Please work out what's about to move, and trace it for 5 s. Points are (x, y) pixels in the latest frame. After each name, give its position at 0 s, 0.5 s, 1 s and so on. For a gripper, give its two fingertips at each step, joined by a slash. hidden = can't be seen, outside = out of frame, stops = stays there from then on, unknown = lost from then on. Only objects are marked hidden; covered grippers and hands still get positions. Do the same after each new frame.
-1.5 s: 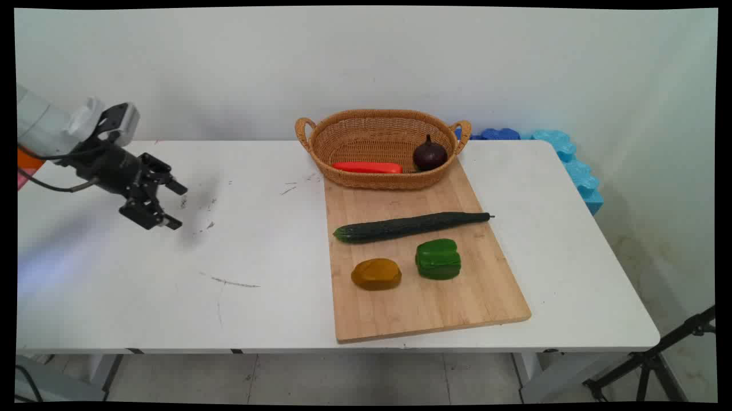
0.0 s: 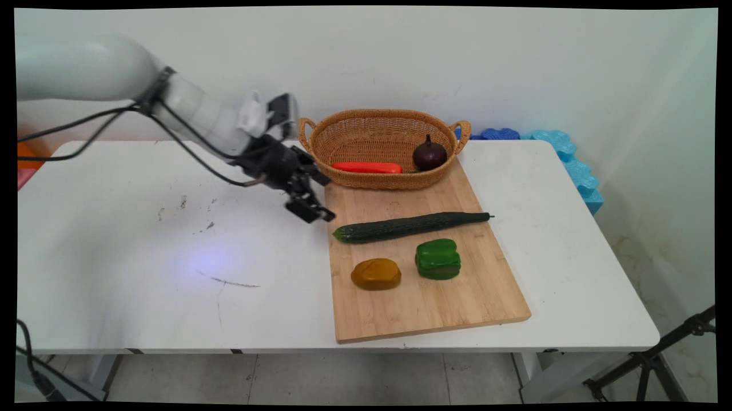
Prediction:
long dark green cucumber: (409, 226) (409, 226) (409, 226) (409, 226) (409, 224) (408, 221) (408, 213) (408, 181) (392, 142) (390, 132) (388, 123)
black robot gripper: (328, 182)/(333, 217) (364, 186)/(373, 221) (382, 194)/(388, 227) (388, 203)/(396, 237) (394, 215)/(399, 237) (393, 217)/(398, 235) (393, 210)/(398, 228) (391, 178)/(396, 196) (375, 137)/(380, 154) (372, 127)/(375, 144) (369, 117)/(370, 134)

